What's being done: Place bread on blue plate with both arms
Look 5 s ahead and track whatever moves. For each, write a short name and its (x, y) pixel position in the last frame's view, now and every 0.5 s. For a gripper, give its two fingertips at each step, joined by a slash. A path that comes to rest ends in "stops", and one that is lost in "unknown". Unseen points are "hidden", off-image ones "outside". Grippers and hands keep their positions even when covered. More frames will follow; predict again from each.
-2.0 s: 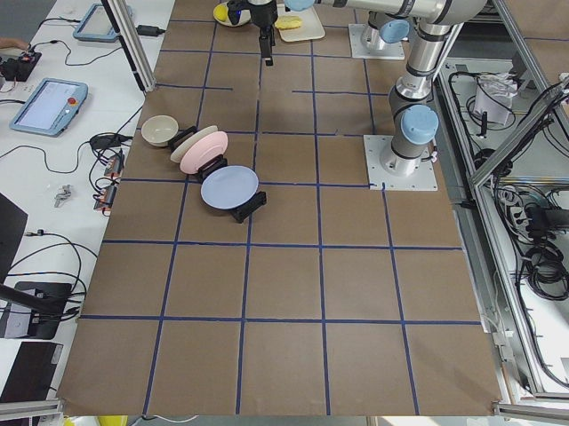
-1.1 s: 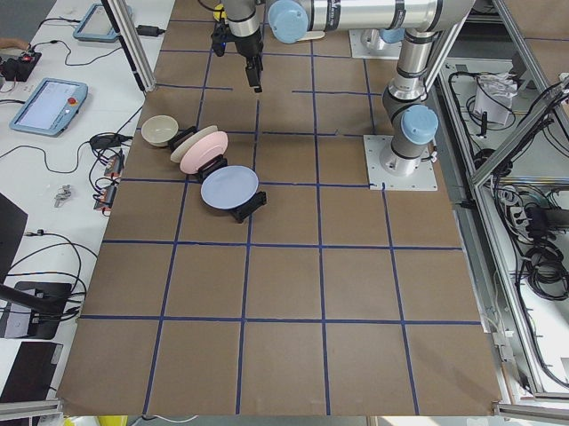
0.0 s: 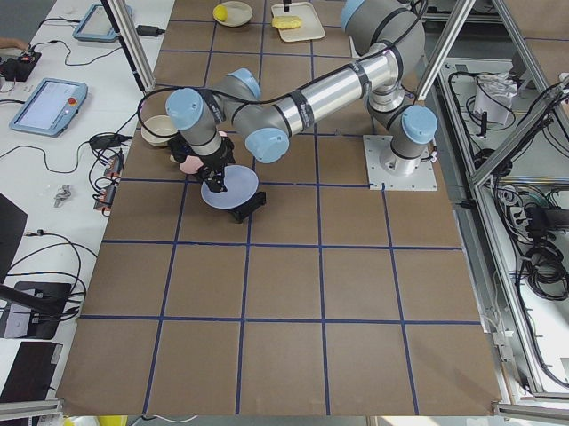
blue plate: (229, 187) (229, 187) (229, 187) (229, 187) (229, 187) hidden hidden hidden (280, 80) (275, 71) (268, 71)
robot's left gripper: (225, 189)/(233, 164) (216, 212)/(225, 187) (213, 219)/(220, 196) (217, 215)/(221, 193) (222, 205)/(223, 199) (223, 195)/(223, 193) (240, 173)/(240, 171) (265, 132)/(265, 131) (270, 97)/(270, 95) (262, 84)/(263, 83) (253, 90)/(253, 88)

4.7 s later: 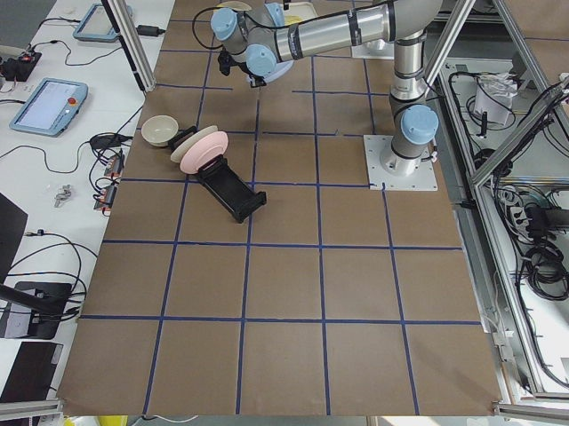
blue plate: (273, 67) (263, 74) (260, 80) (262, 85) (264, 90) stops
robot's left gripper: (257, 88)/(257, 86) (251, 89)/(251, 87) (247, 93)/(249, 79) (253, 94)/(254, 73) (262, 82)/(266, 63) (264, 76)/(266, 58) stops
robot's right gripper: (285, 8)/outside (286, 8)/outside (286, 8)/outside (287, 9)/outside (286, 9)/outside (286, 9)/outside (286, 8)/outside (285, 9)/outside (284, 13)/(278, 1) (287, 14)/(280, 2) (288, 20)/(281, 10)

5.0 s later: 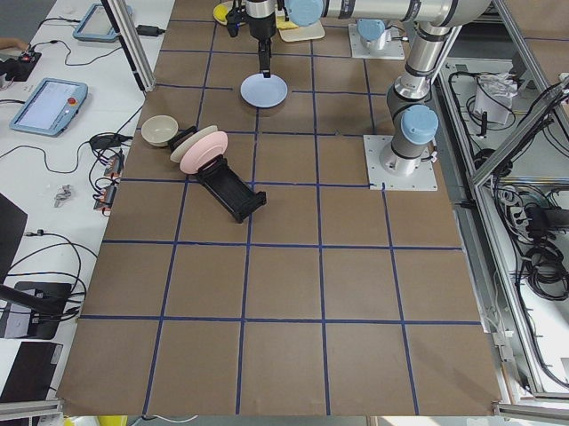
yellow bread: (287, 22) (287, 23) (286, 23) (275, 45) (260, 74) (258, 87) stops
robot's right gripper: (288, 21)/(281, 11) (292, 27)/(290, 23) (289, 24)/(288, 22) (270, 45)/(270, 44) (258, 79)/(257, 77) (258, 87)/(255, 80) (253, 78)/(248, 65) (259, 47)/(255, 35) (278, 16)/(276, 4) (287, 7)/outside (288, 6)/outside

